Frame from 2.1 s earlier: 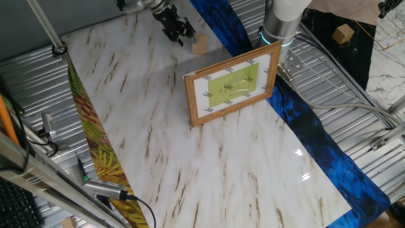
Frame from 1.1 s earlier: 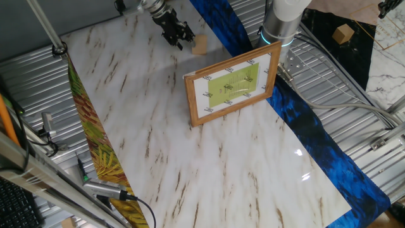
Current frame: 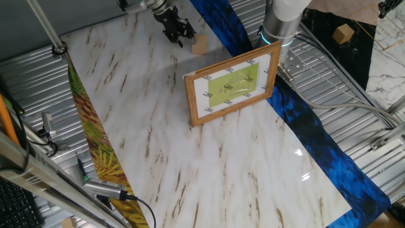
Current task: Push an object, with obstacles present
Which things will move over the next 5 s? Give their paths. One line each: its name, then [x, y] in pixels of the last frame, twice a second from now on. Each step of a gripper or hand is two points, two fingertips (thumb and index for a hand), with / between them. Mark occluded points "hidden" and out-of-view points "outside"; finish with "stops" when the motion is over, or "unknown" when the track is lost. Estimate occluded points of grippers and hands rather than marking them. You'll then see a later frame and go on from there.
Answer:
wooden cube: [343, 34] [343, 34] [344, 34] [347, 32] [386, 23] stops
black, white and pink marble sheet: [367, 38] [367, 38] [367, 38] [370, 36] [377, 17] [382, 15] [387, 12] [391, 10] hidden hidden hidden

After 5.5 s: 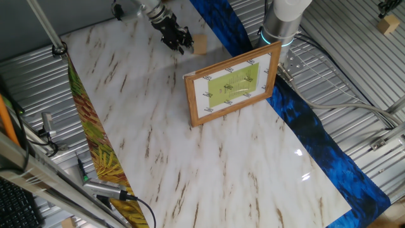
left gripper: [183, 54]/[192, 52] [184, 54]/[191, 52] [184, 53]/[190, 51] [184, 49]/[190, 47] [184, 45]/[190, 43] [186, 43]/[188, 43] [185, 42]/[188, 41] stops

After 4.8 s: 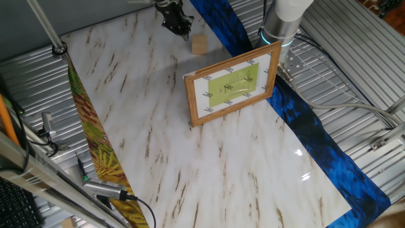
brown wood-grain sheet: [391, 12] [382, 20] [372, 28] [366, 33] [364, 35] stops
left gripper: [185, 41]/[188, 40] [186, 36]/[189, 35] [188, 33]/[190, 32] [189, 32]/[191, 32] [189, 32]/[192, 31] [189, 32]/[192, 31] [190, 31]/[193, 31] [191, 30]/[194, 30] [191, 32]/[193, 32] [190, 35]/[192, 35] [189, 38]/[191, 38]

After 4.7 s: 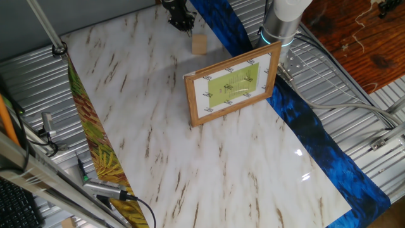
hand: outside outside outside [366, 53]/[356, 61] [365, 51]/[354, 58] [363, 54]/[352, 58] [378, 50]/[367, 55] outside outside outside outside

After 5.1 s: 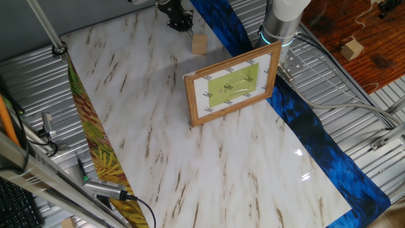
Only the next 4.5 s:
left gripper: [190, 37]/[192, 37] [191, 35]/[193, 34] [192, 33]/[194, 32] [192, 30]/[195, 30] [189, 42]/[191, 42] [186, 56]/[189, 55] [188, 44]/[190, 44] [194, 28]/[197, 28] [193, 31]/[196, 31] [190, 39]/[192, 38]

